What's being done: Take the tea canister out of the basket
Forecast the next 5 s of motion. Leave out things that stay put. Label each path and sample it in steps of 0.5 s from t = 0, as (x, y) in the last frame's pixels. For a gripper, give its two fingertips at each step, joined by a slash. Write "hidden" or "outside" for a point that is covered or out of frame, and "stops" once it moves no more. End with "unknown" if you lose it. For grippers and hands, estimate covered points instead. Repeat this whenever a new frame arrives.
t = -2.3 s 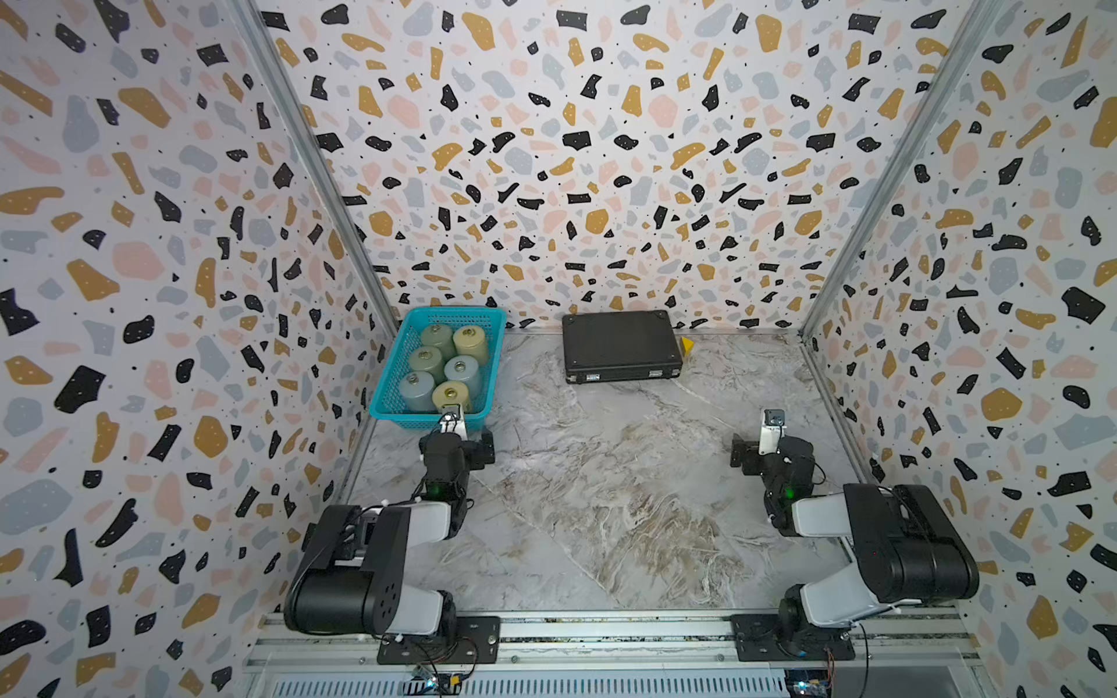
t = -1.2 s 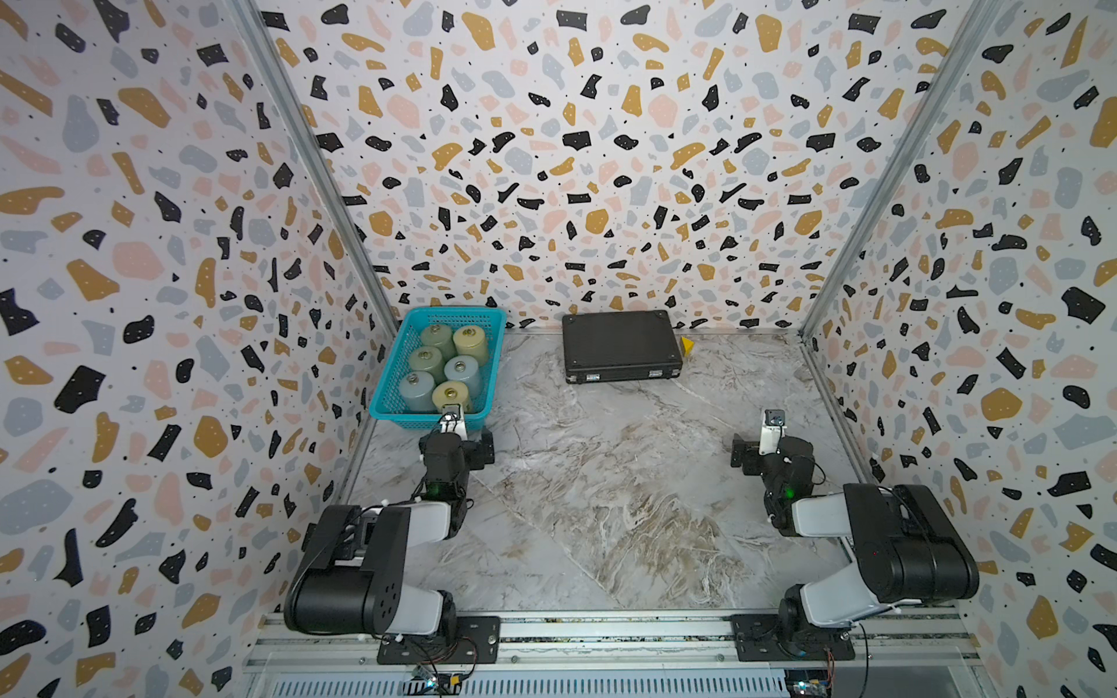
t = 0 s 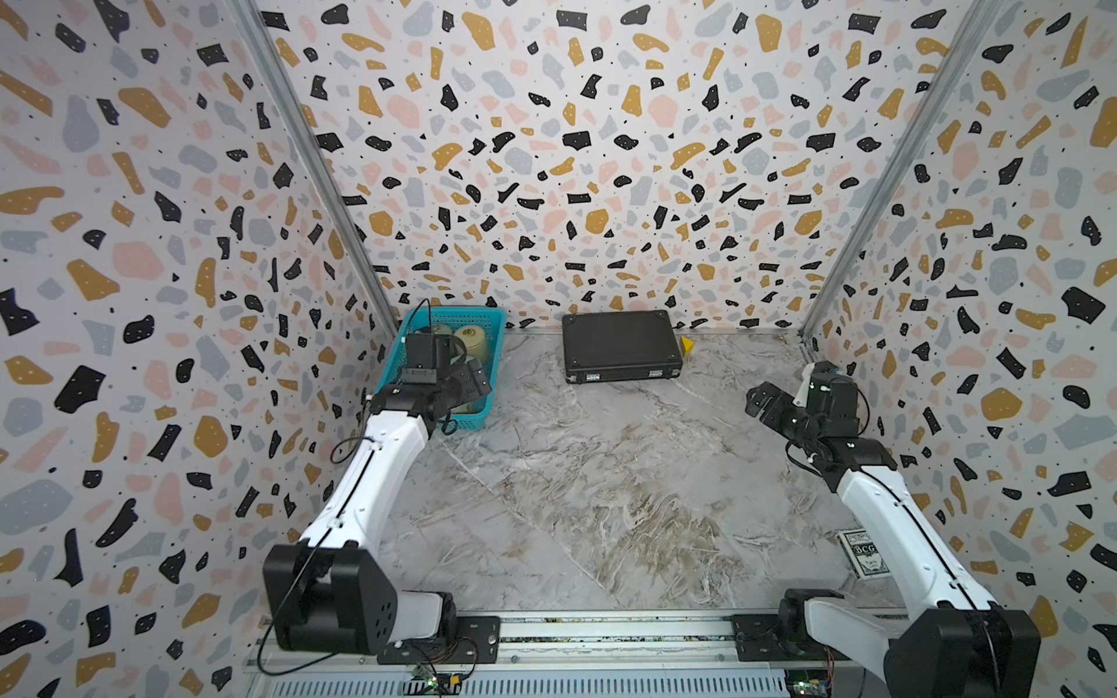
teal plastic basket: (440, 366) (440, 366) (441, 366) (463, 396) (489, 428) (510, 444) (529, 459) (529, 459) (534, 461) (566, 470) (620, 485)
green tea canister: (436, 339) hidden (436, 339) (454, 365) (478, 392) (499, 406) (518, 419) (518, 419) (518, 421) (542, 429) (593, 440)
yellow tea canister: (469, 344) hidden hidden hidden (513, 394) (535, 409) (555, 422) (555, 422) (554, 422) (580, 429) (632, 443)
green tea canister: hidden hidden (426, 363) (443, 392) (457, 415) hidden hidden (510, 450) (512, 453) (540, 462) (590, 475)
pale blue tea canister: hidden hidden hidden hidden hidden hidden hidden (552, 464) (556, 465) (587, 474) (639, 489)
pale blue tea canister: hidden hidden hidden hidden hidden hidden (503, 497) (503, 497) (508, 500) (540, 507) (590, 518)
yellow tea canister: hidden (450, 400) (453, 400) (475, 434) (502, 471) (522, 488) (541, 504) (541, 504) (548, 504) (581, 513) (632, 532)
robot's left gripper: (438, 394)/(481, 376) (479, 377)/(504, 370) (495, 387)/(504, 386) (511, 411)/(518, 410) (566, 471)/(574, 470) (585, 490)/(622, 485) (534, 459)/(582, 450) (476, 460)/(527, 449) (472, 472)/(523, 460) (475, 472)/(525, 460) (494, 468)/(542, 456)
robot's right gripper: (748, 392)/(785, 416) (711, 400)/(749, 415) (702, 413)/(739, 427) (699, 417)/(736, 430) (698, 423)/(734, 438) (688, 439)/(727, 451) (645, 443)/(687, 449) (585, 455)/(614, 456) (585, 460)/(599, 460) (621, 466)/(627, 466) (676, 485)/(682, 486)

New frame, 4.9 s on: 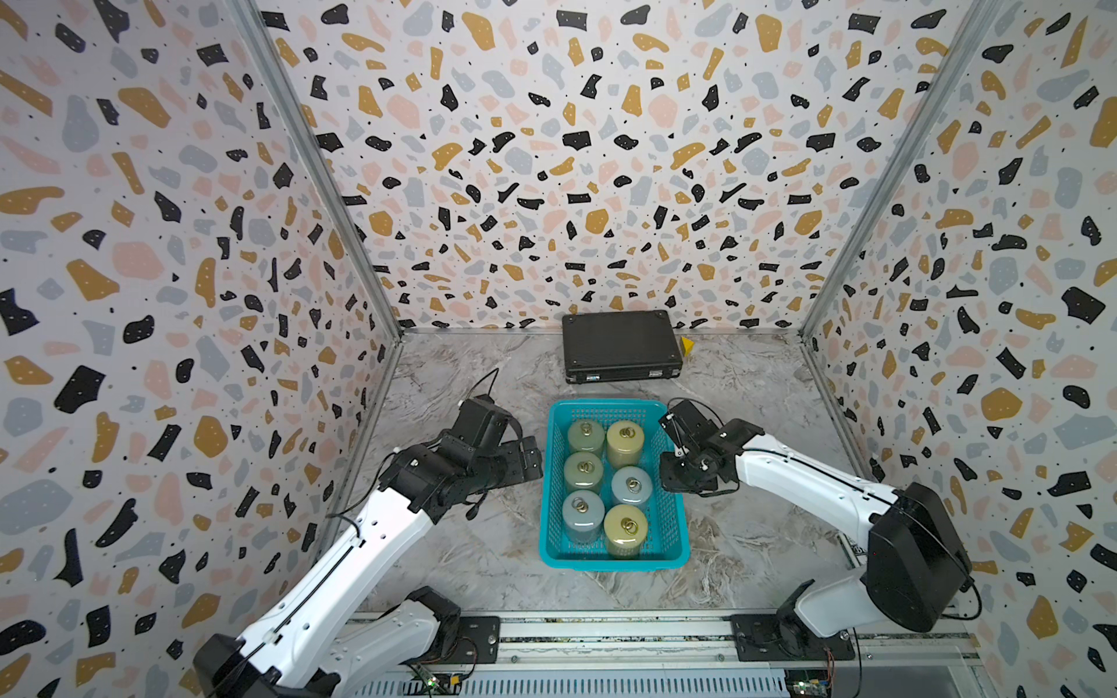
green tea canister: (586, 436) (595, 441) (597, 441) hidden hidden hidden hidden hidden (590, 438) (570, 422) (539, 421)
robot's left gripper: (491, 469)/(539, 457) (504, 463)/(551, 452) (515, 462)/(561, 454) (555, 449)/(601, 451) (574, 444)/(614, 453) (580, 439)/(618, 451) (584, 438)/(623, 450) (585, 443)/(618, 455) (578, 436)/(612, 447) (563, 416)/(601, 424) (518, 409)/(558, 411)
robot's right gripper: (669, 482)/(676, 483) (680, 487)/(686, 488) (668, 483)/(702, 482) (664, 465)/(708, 457) (669, 464)/(711, 454) (667, 464)/(708, 454) (661, 462)/(699, 452) (661, 463)/(700, 453) (659, 460)/(697, 451) (637, 460)/(672, 445) (604, 453)/(638, 431)

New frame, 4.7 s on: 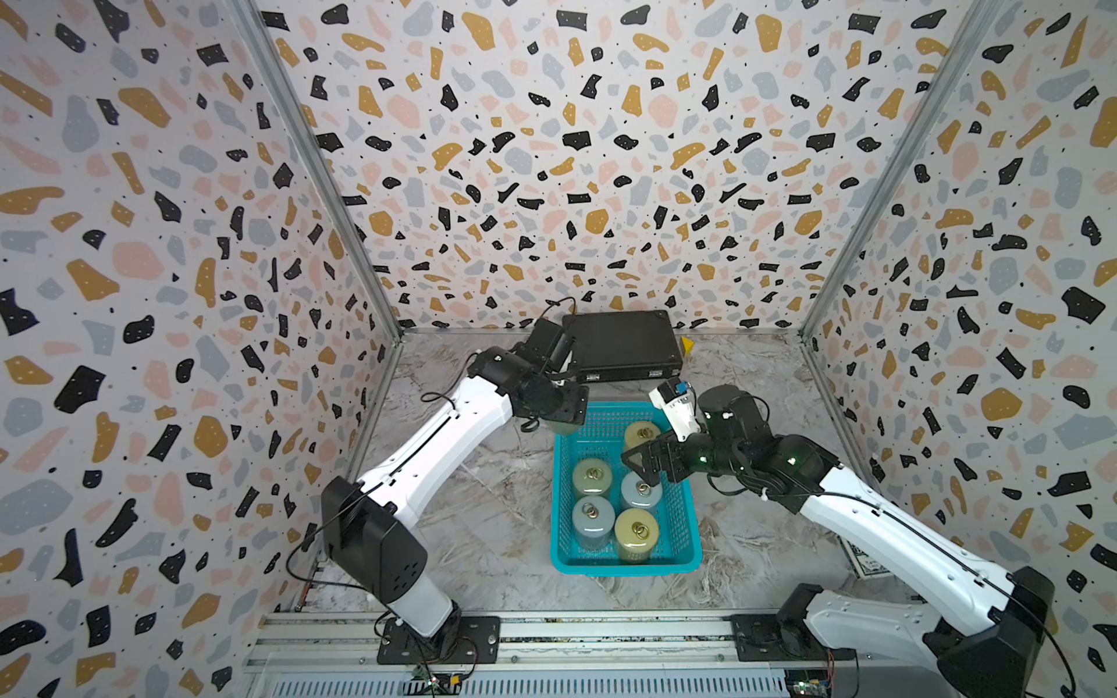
green tea canister: (560, 414) (525, 426) (527, 435) (526, 431) (525, 429) (525, 429) (525, 429) hidden (524, 419) stops
robot's left gripper: (545, 406)/(584, 411) (506, 420)/(545, 419) (510, 430)/(545, 428) (511, 428)/(545, 428) (509, 426)/(544, 425) (507, 423)/(548, 421) (501, 402)/(545, 398) (518, 435)/(560, 427) (538, 466)/(580, 468) stops
robot's right gripper: (622, 458)/(656, 440) (599, 444)/(634, 420) (601, 438)/(638, 412) (607, 440)/(645, 414) (607, 441)/(645, 415) (607, 441)/(645, 416) (609, 439)/(648, 415) (623, 442)/(666, 425) (621, 446)/(666, 431) (622, 443)/(665, 433) (620, 450)/(661, 441)

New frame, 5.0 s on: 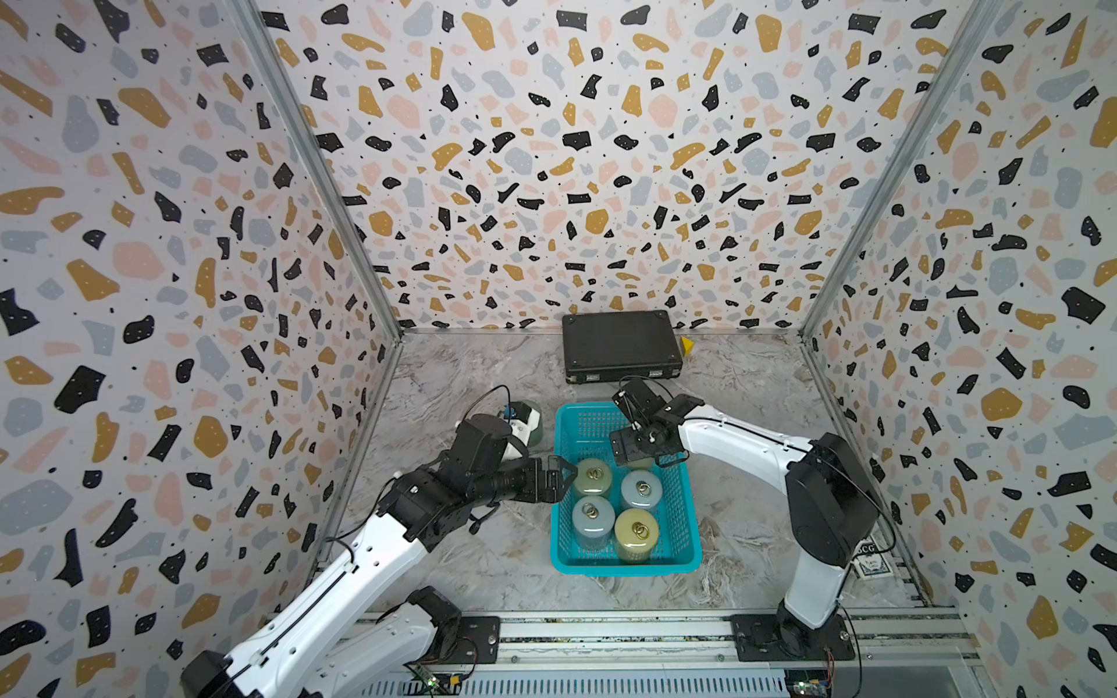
yellow tea canister: hidden hidden (639, 448) (649, 436) hidden (704, 433) stops
robot's left gripper: (534, 469)/(577, 472) (534, 469)/(576, 472) (534, 469)/(576, 472) (537, 463)/(578, 466) (550, 436)/(591, 441) (566, 437)/(607, 444) (567, 435)/(608, 443) (564, 437)/(606, 445) (562, 438)/(604, 445) stops
robot's right gripper: (620, 450)/(661, 441) (617, 450)/(655, 442) (620, 450)/(654, 442) (629, 433)/(666, 424) (649, 432)/(687, 423) (690, 426)/(730, 423) (700, 432)/(737, 436) (689, 431)/(724, 435) (686, 427)/(721, 430) (684, 424)/(725, 429) (688, 402)/(731, 408)

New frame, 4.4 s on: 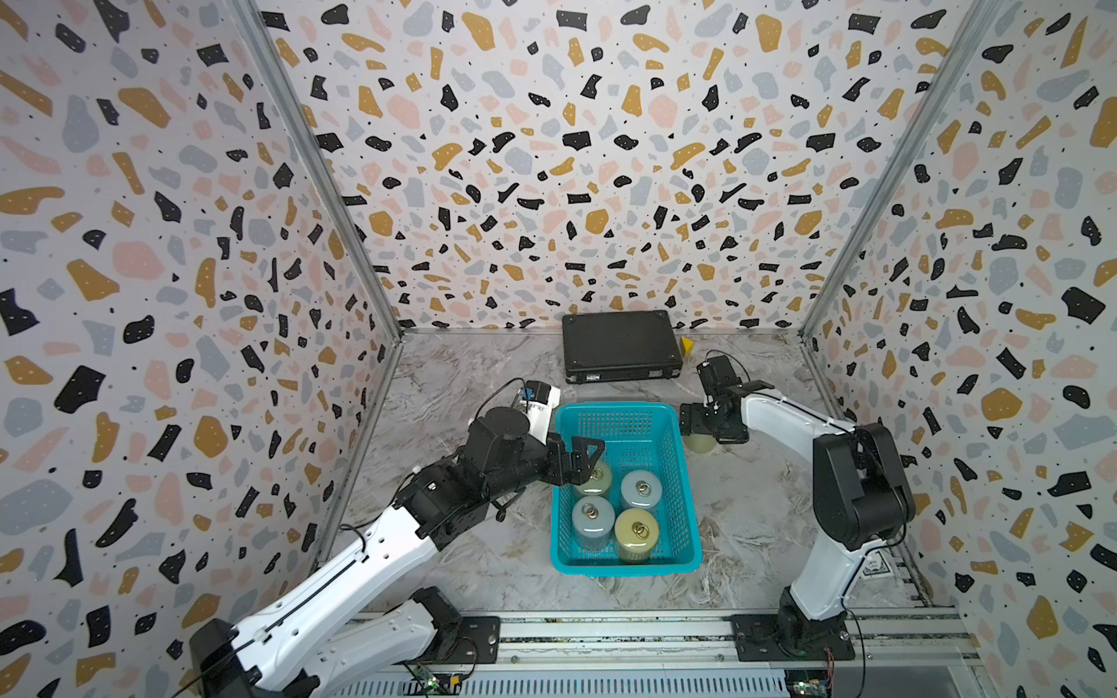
robot's left gripper: (562, 438)/(604, 445) (557, 443)/(600, 450) (552, 453)/(597, 460) (562, 470)/(608, 480) (570, 478)/(614, 491) (576, 475)/(619, 490) (579, 475)/(621, 491) (581, 479)/(614, 493) (574, 475)/(610, 490) (567, 446)/(606, 458) (507, 444)/(549, 445)
robot's right gripper: (683, 426)/(724, 430) (688, 408)/(730, 414) (677, 409)/(716, 411) (658, 459)/(690, 444) (666, 479)/(697, 461) (667, 482)/(697, 465) (666, 482)/(697, 466) (665, 481)/(696, 465) (665, 479)/(695, 463) (653, 476)/(683, 459) (626, 475)/(654, 454)

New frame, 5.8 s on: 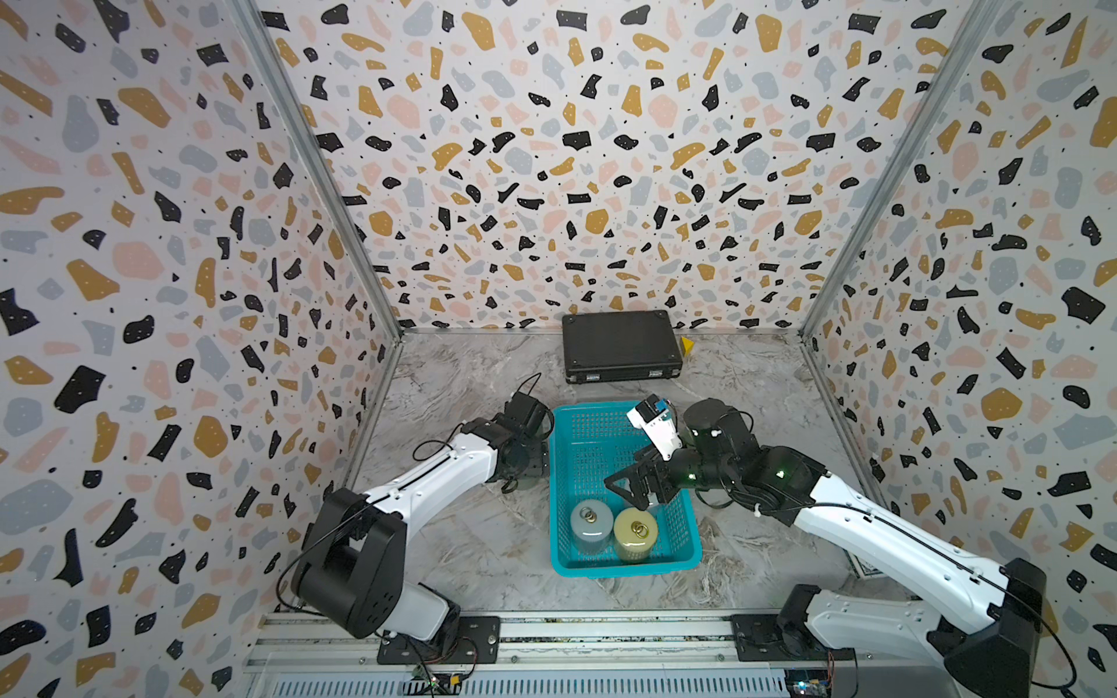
robot's left gripper: (502, 469)/(539, 464) (503, 470)/(540, 466) (505, 470)/(541, 467) (505, 470)/(545, 467) (505, 461)/(550, 456) (502, 444)/(549, 439) (526, 466)/(570, 463) (533, 474)/(576, 475) (533, 473)/(577, 475) (539, 474)/(581, 477) (543, 476)/(583, 482)
robot's right gripper: (605, 483)/(634, 457) (606, 478)/(637, 452) (607, 476)/(638, 450) (607, 476)/(638, 450) (608, 476)/(639, 449) (621, 472)/(658, 450) (630, 484)/(673, 470) (629, 501)/(673, 488) (622, 500)/(664, 488) stops

